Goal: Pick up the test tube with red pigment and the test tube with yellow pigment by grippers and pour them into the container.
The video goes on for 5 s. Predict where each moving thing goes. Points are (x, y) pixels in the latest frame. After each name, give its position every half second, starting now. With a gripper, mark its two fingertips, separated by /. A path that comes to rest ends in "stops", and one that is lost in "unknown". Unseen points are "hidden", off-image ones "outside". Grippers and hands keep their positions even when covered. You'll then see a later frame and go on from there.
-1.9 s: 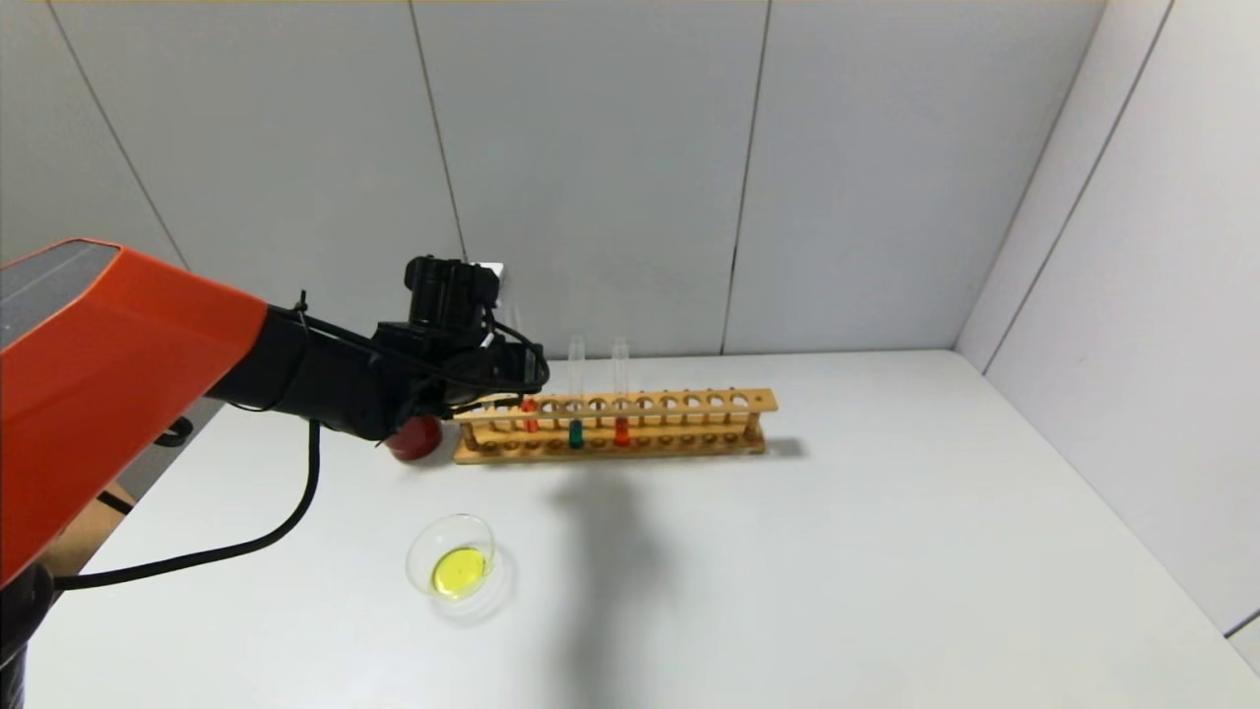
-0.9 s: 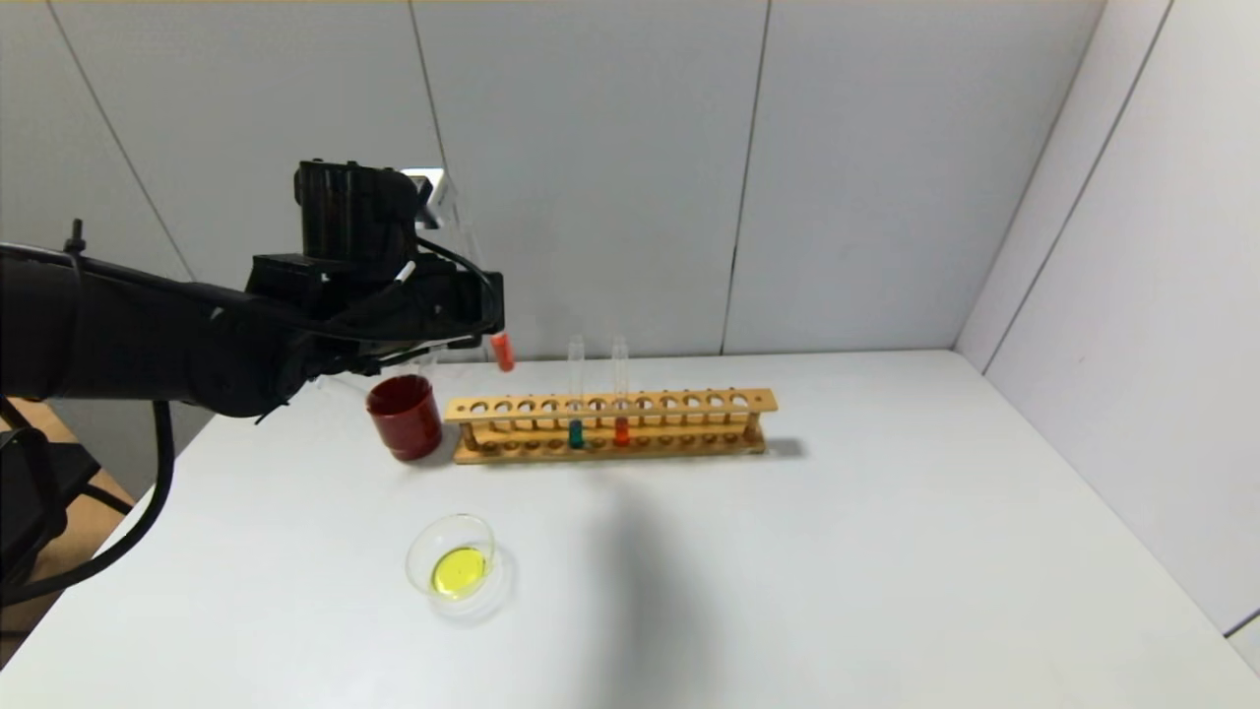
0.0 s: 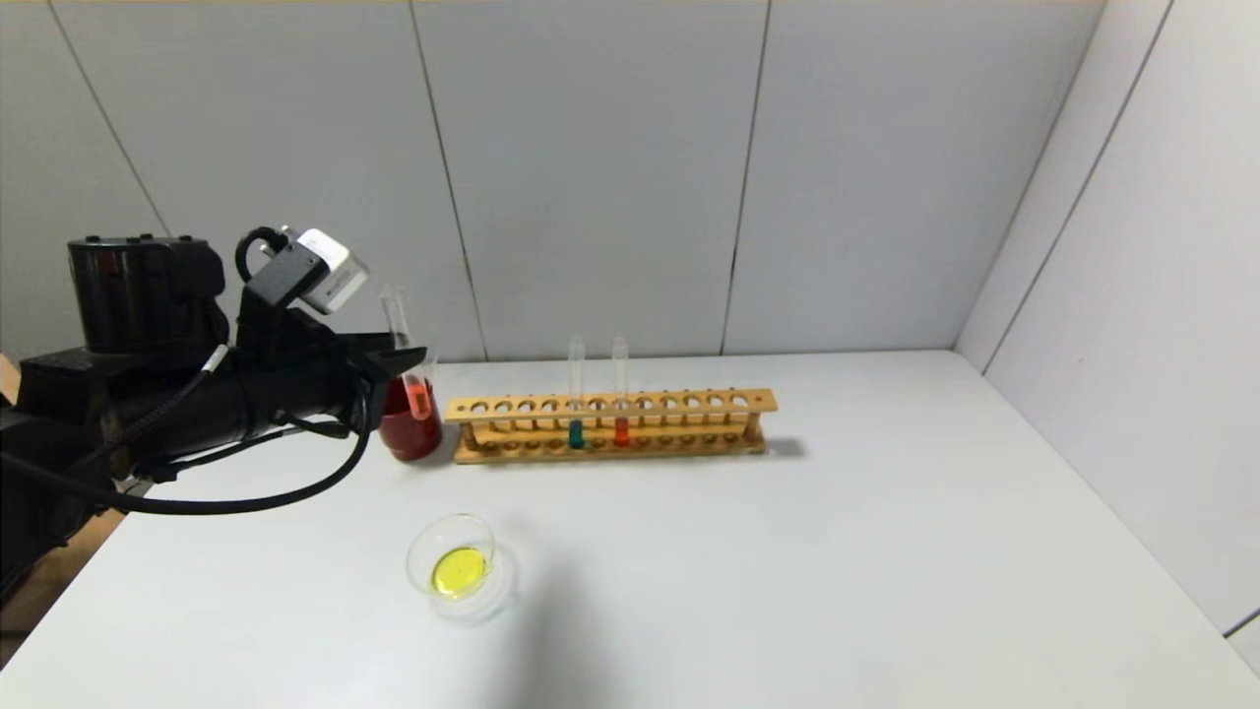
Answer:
test tube with red pigment: (406, 354) (405, 392) (390, 421) (385, 450) (375, 446) (379, 464) (394, 460) (406, 457) stops
robot's left gripper: (404, 336)/(416, 344) (409, 379)/(417, 391) (389, 418)/(392, 433) (389, 435)/(388, 450) (381, 431)/(378, 445) (385, 455)/(380, 469) (395, 442)/(390, 455) (417, 450)/(412, 462) (415, 449)/(408, 461) (408, 445)/(401, 456) (422, 452)/(415, 463)

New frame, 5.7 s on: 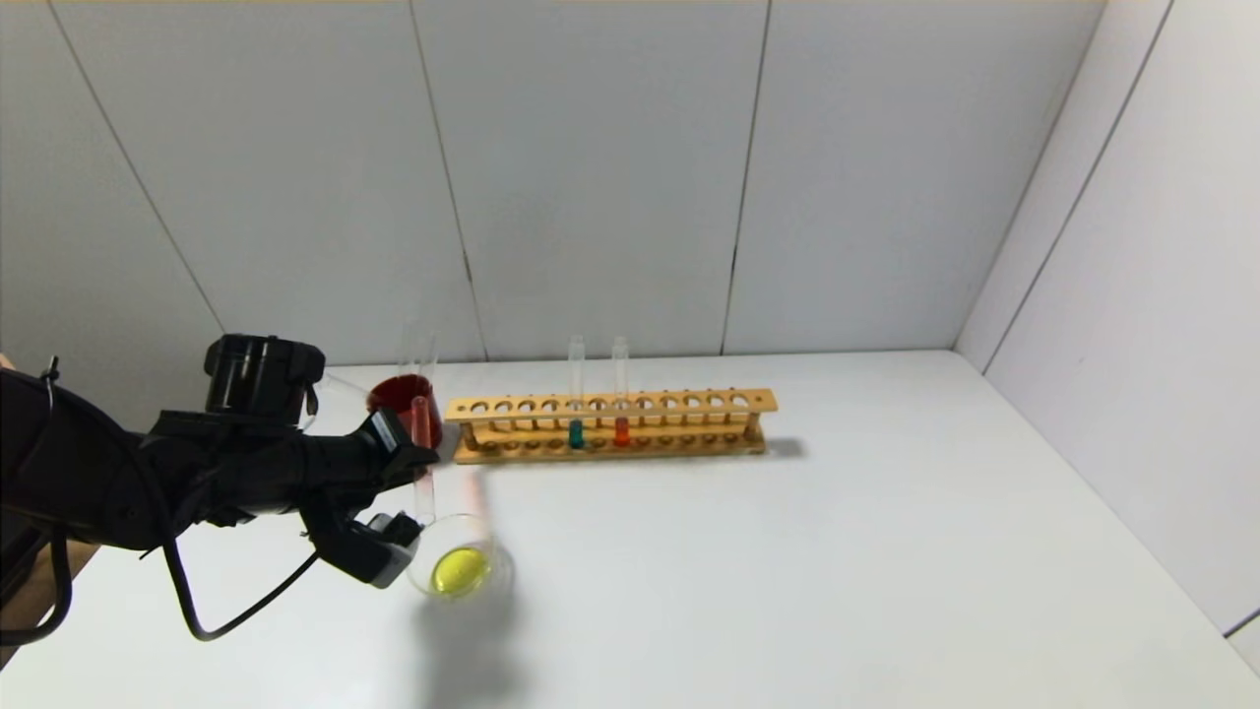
test tube with red pigment: (423, 461) (430, 459) (433, 457) (436, 454) (439, 452) (445, 450) (449, 444) (447, 427) (446, 409) (443, 404) (436, 421)
robot's left gripper: (431, 456)/(423, 465) (439, 456)/(430, 465) (442, 454)/(432, 461) (444, 452)/(434, 459) (447, 446)/(437, 452) (449, 445)/(439, 451) (458, 446)/(448, 452) (449, 428)/(438, 432) (450, 420)/(439, 424) (452, 402)/(441, 405) (444, 422)/(433, 426)

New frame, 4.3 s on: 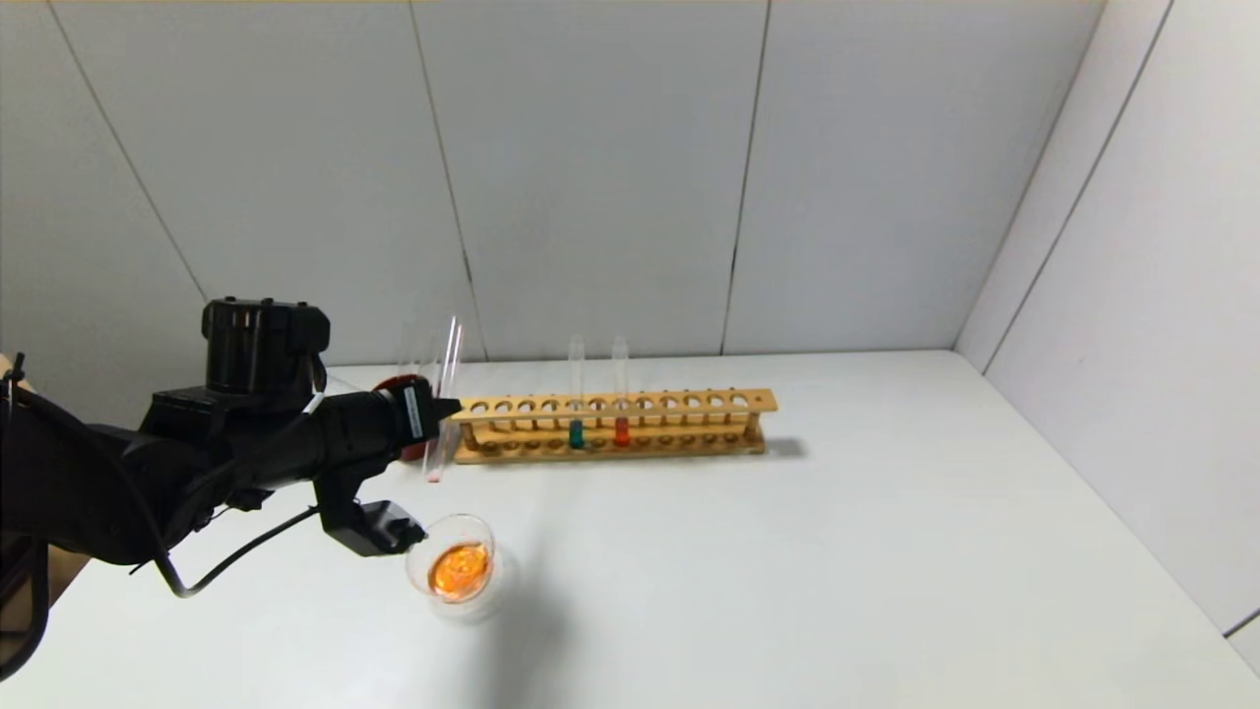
test tube with red pigment: (445, 398) (438, 415) (433, 418) (416, 388) (399, 358) (383, 329) (376, 318) (382, 336) (388, 354) (397, 368) (402, 380)
robot's left gripper: (452, 401)/(441, 404) (449, 411)/(438, 414) (444, 418)/(435, 426) (415, 393)/(414, 407) (397, 305)/(406, 318) (364, 268)/(378, 272) (373, 301)/(386, 301) (366, 317)/(379, 316) (362, 322)/(374, 322) (369, 331)/(381, 330) (371, 335)/(392, 335)

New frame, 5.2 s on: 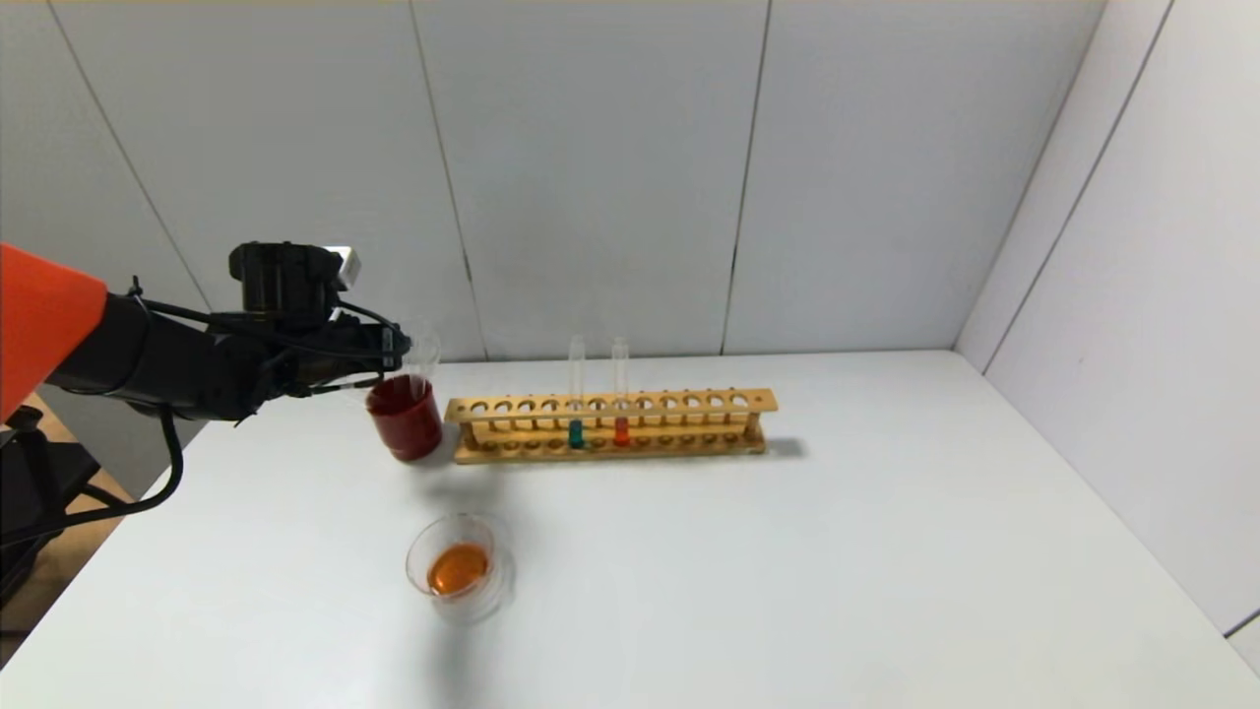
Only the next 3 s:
robot's left gripper: (359, 335)/(402, 333) (322, 301)/(404, 298) (175, 247)/(296, 241) outside/(71, 351) outside outside outside

